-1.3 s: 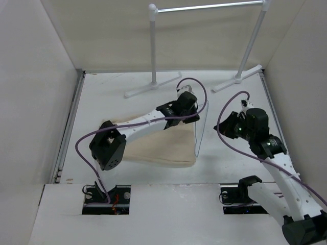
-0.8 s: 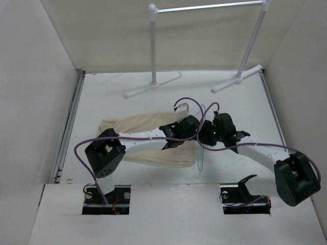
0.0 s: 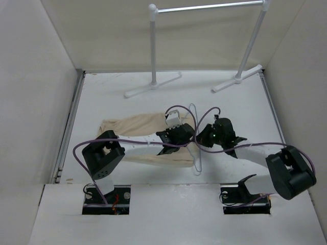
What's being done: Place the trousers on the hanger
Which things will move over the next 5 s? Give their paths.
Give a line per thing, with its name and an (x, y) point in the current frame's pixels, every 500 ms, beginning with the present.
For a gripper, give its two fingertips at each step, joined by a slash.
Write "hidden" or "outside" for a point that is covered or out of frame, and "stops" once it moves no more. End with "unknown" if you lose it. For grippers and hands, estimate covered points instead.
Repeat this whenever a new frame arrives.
beige trousers: (151, 140) (162, 138) (168, 137) (166, 132) (162, 123) (178, 105) (181, 116) (187, 109) (208, 86) (214, 74) (217, 72)
light blue wire hanger: (192, 139) (170, 138) (159, 137) (158, 122) (159, 100) (175, 78) (183, 85) (192, 76) (214, 51) (226, 39) (227, 39)
robot's left gripper: (184, 136)/(185, 135) (160, 138)/(161, 137) (153, 134)/(155, 134) (152, 128)/(153, 128) (161, 90)/(162, 90) (181, 70)/(183, 69) (188, 80)/(190, 80) (176, 70)/(189, 67) (134, 84)/(154, 75) (130, 113)/(147, 103) (131, 113)/(147, 103)
robot's right gripper: (192, 140)/(192, 140) (208, 130)/(208, 130) (209, 134)/(209, 134) (209, 136)/(209, 136) (210, 118)/(217, 123) (182, 101)/(188, 99) (171, 104)/(172, 104) (179, 96)/(179, 96) (203, 53)/(203, 53) (209, 45)/(209, 45) (209, 41)/(216, 46)

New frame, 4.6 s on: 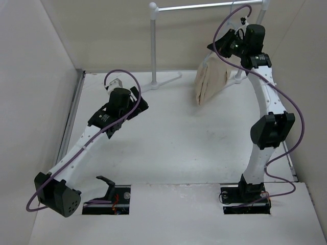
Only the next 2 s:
beige trousers: (212, 76) (218, 71) (220, 68) stops
robot's left gripper: (130, 113)/(147, 103) (131, 113)/(147, 103) (139, 112)/(155, 103) (153, 122)/(171, 116) (159, 129)/(177, 126)
robot's right gripper: (208, 46)/(209, 46) (210, 40)/(217, 46) (223, 58)/(234, 67) (235, 117)/(244, 129) (235, 131)/(244, 144)

